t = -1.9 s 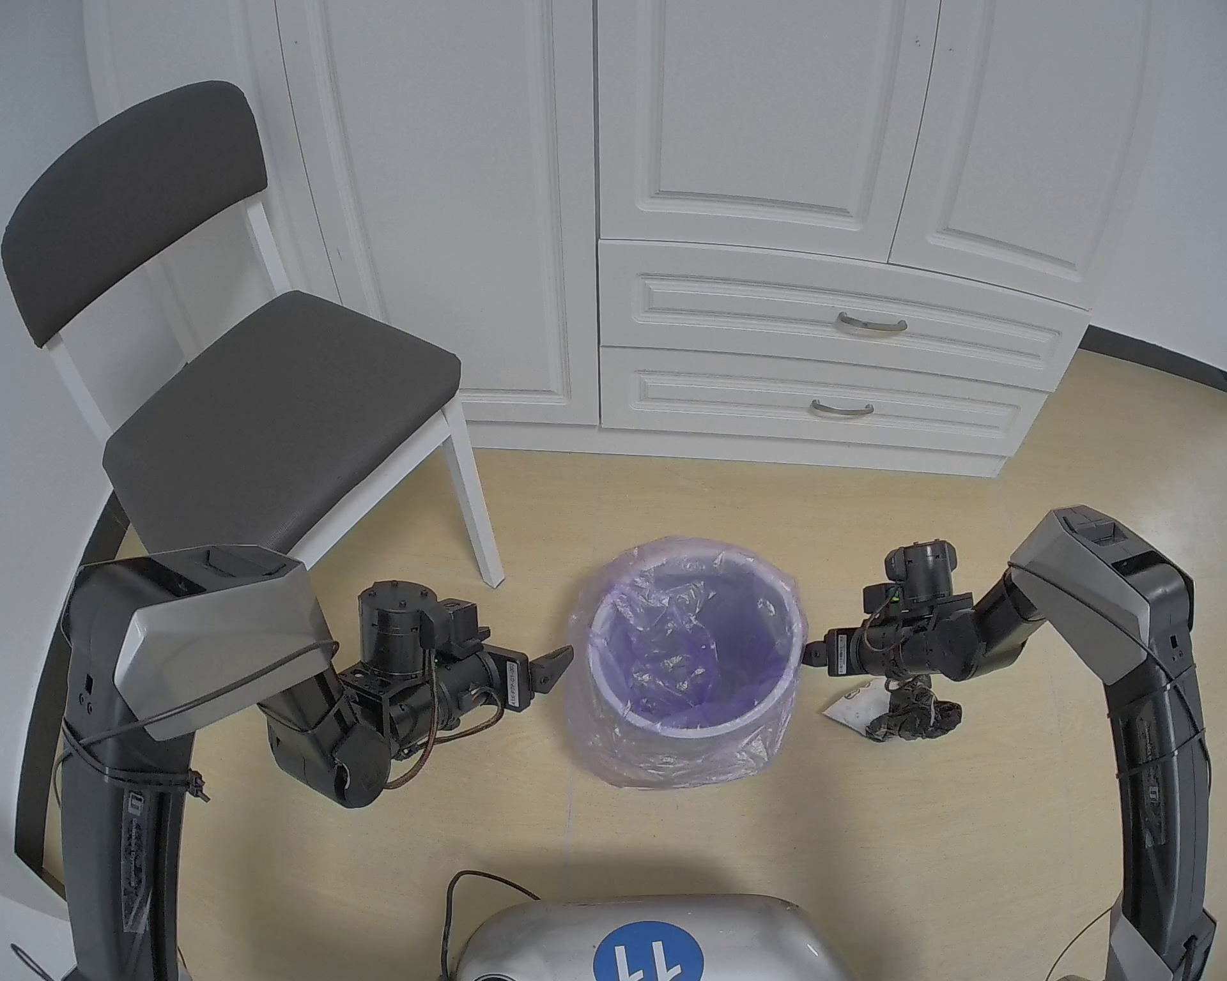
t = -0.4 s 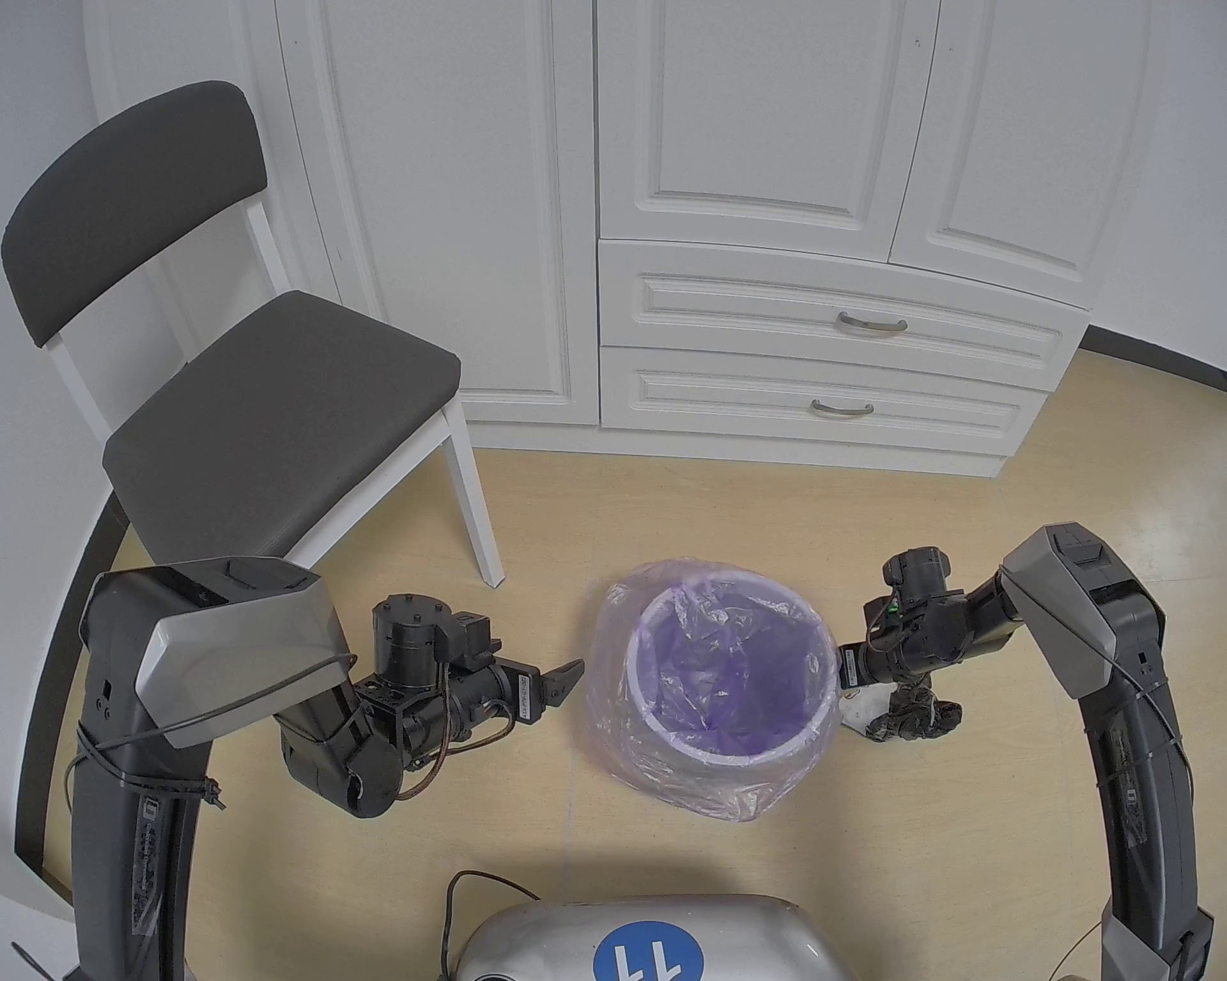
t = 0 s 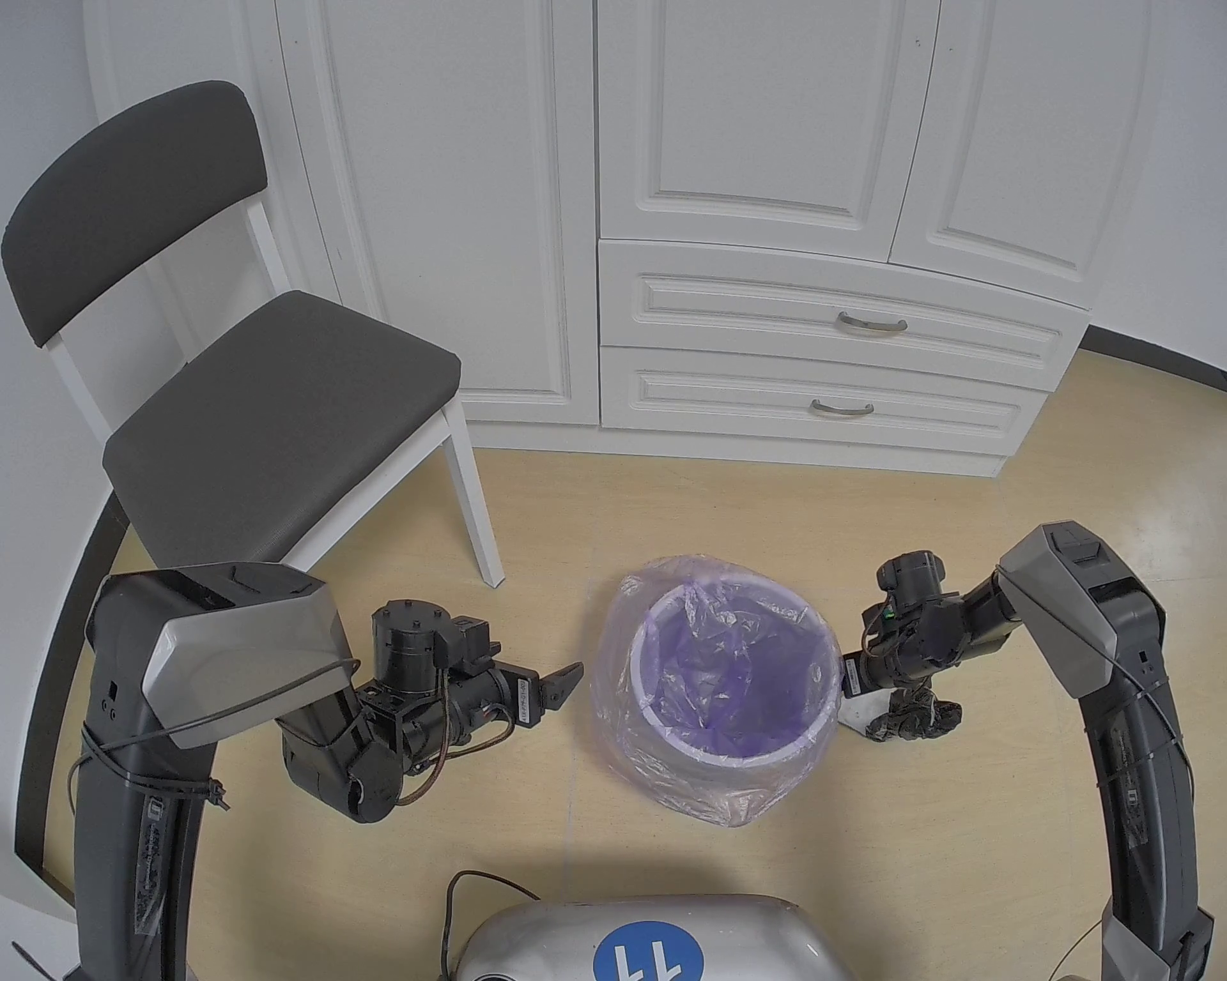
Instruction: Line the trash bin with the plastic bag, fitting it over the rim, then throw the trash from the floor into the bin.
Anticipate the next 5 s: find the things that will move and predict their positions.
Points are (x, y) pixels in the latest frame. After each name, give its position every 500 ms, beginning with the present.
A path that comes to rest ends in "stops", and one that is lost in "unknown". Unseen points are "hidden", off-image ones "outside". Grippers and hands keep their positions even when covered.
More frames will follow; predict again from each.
crumpled black and white trash: (895, 709) (895, 709) (895, 709) (895, 709) (895, 709) (895, 709) (895, 709) (895, 709) (895, 709) (894, 703) (921, 611)
robot's left gripper: (524, 662) (521, 664) (521, 665) (518, 667) (520, 670) (519, 673) (518, 679) (522, 703) (526, 707) (533, 705) (522, 695)
robot's right gripper: (861, 676) (889, 586) (921, 634) (924, 610) (848, 629) (861, 649) (911, 647) (943, 668) (929, 686) (920, 699) (956, 609)

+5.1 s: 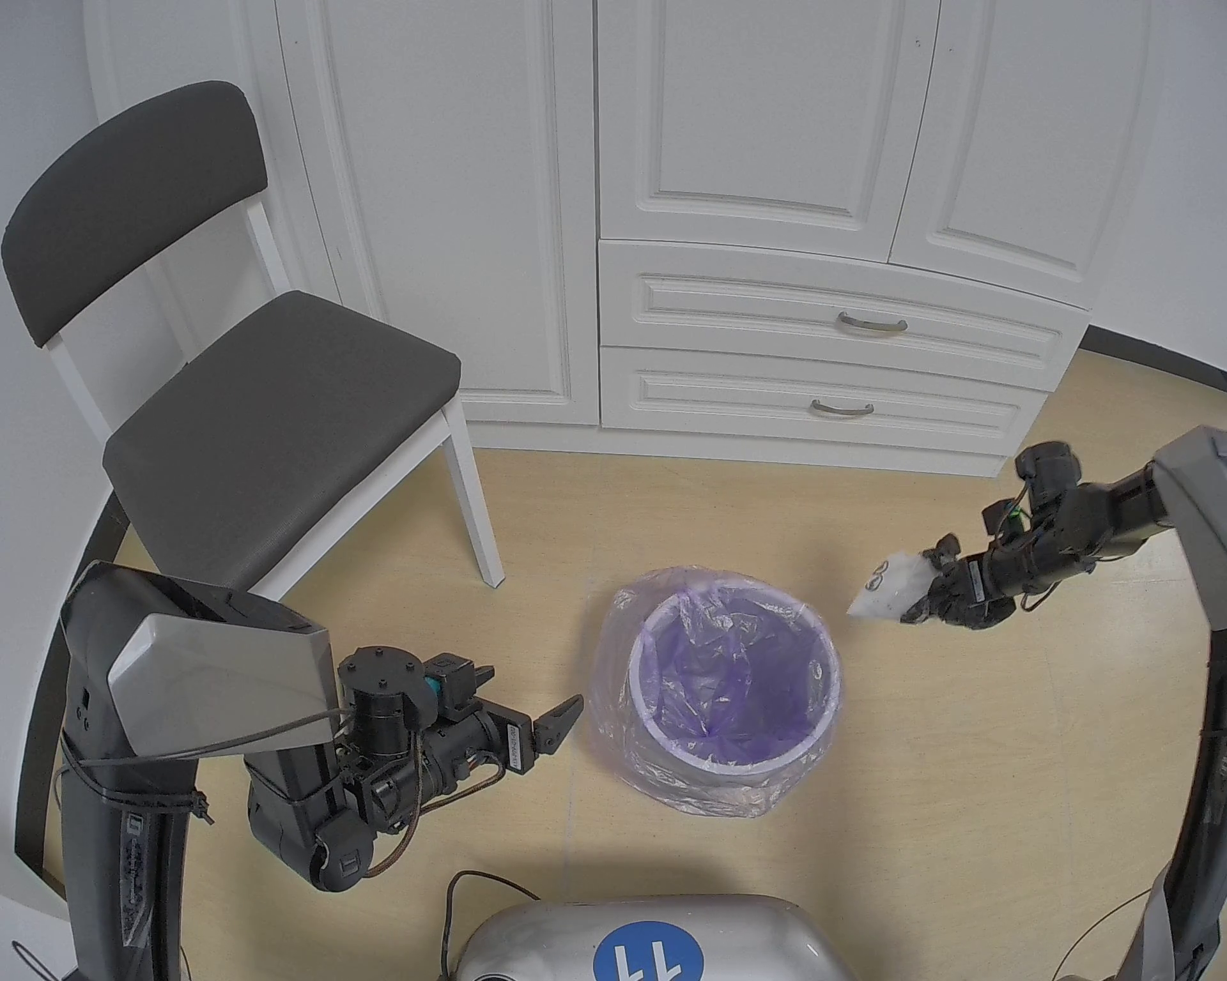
crumpled black and white trash: (928, 588) (903, 531) (813, 600) (754, 648) (742, 663) (743, 672) (752, 674) (741, 676) (741, 685) (743, 695) (740, 698)
robot's left gripper: (518, 693) (462, 638) (376, 519) (352, 426) (336, 480) (335, 445) (347, 458) (343, 456) (315, 432) (303, 422) (301, 421)
robot's right gripper: (969, 585) (973, 538) (857, 611) (820, 660) (804, 667) (788, 676) (802, 672) (775, 669) (782, 673) (749, 664) (753, 686)

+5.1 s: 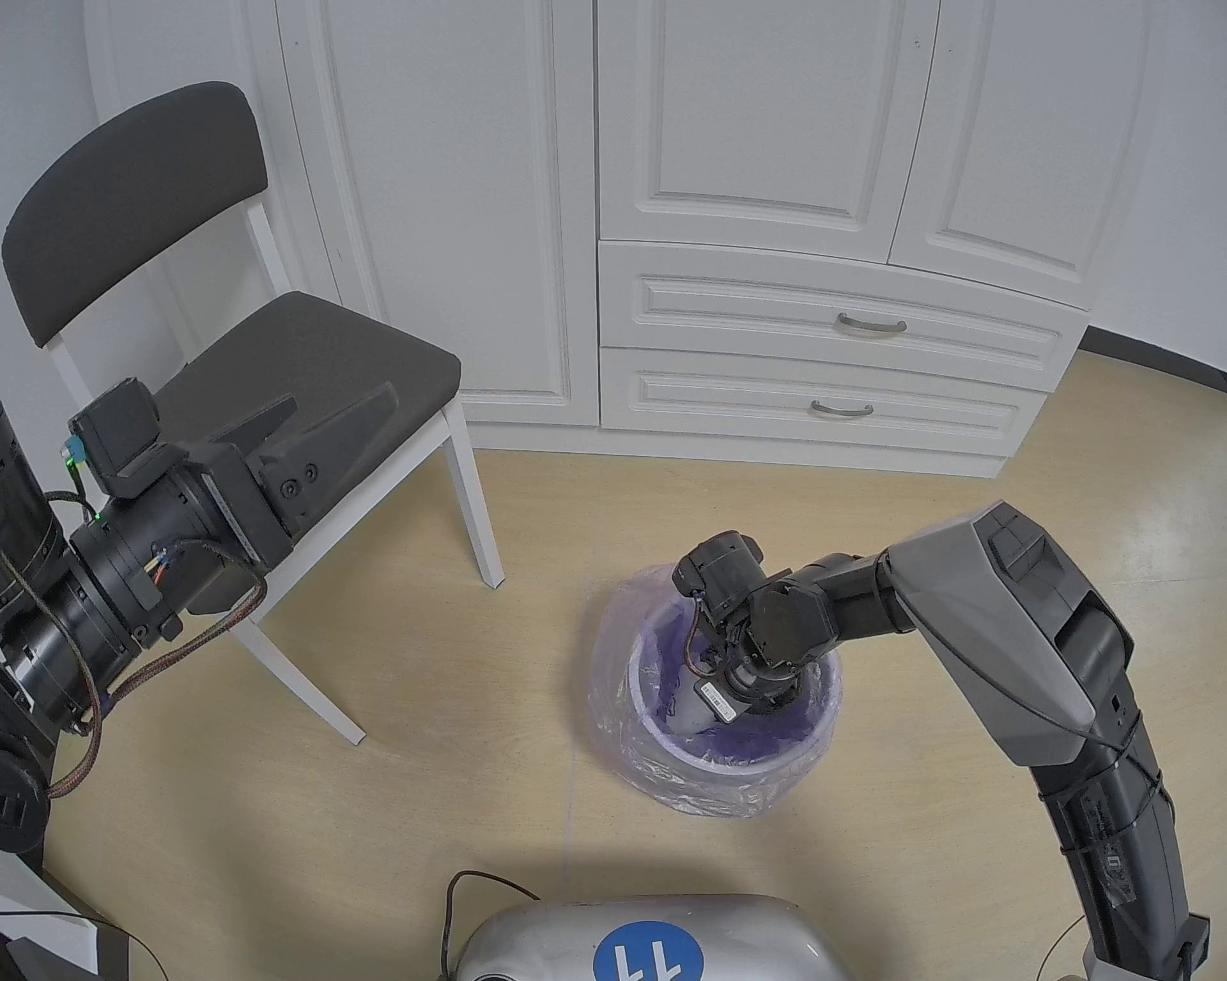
robot's left gripper: (300, 420) (303, 424) (303, 423) (306, 428) (372, 507) (500, 559) (564, 570) (583, 616) (572, 675) (561, 682) (501, 700)
robot's right gripper: (746, 678) (737, 693) (728, 686) (739, 652) (811, 637) (918, 646) (964, 643) (962, 655) (952, 666) (951, 671) (972, 669)

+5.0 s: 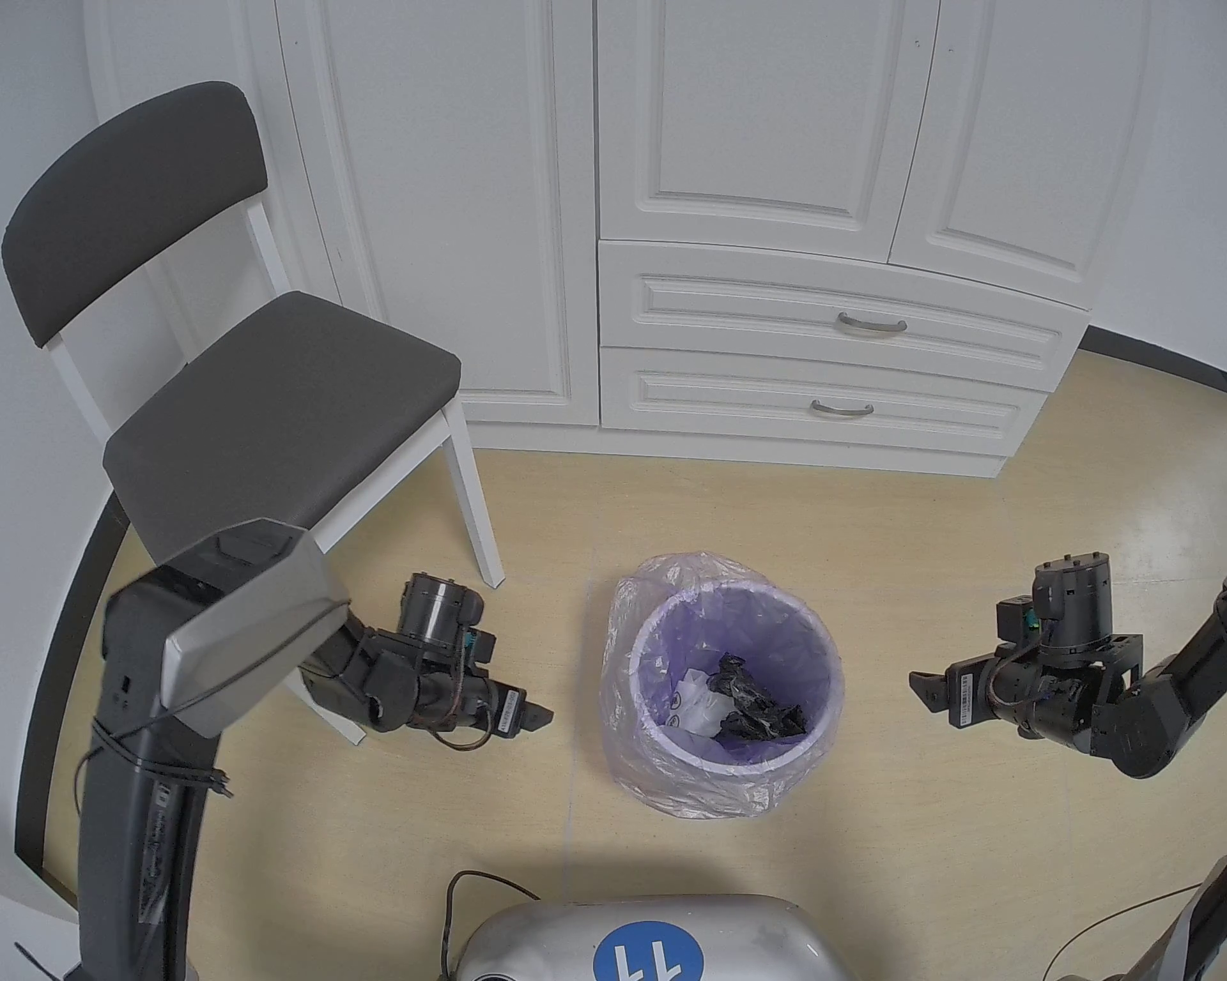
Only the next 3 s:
robot's left gripper: (501, 700) (414, 654) (227, 592) outside (20, 835) (70, 861) (83, 867)
robot's right gripper: (972, 669) (1039, 644) (1183, 621) outside outside (1217, 811) (1186, 834)

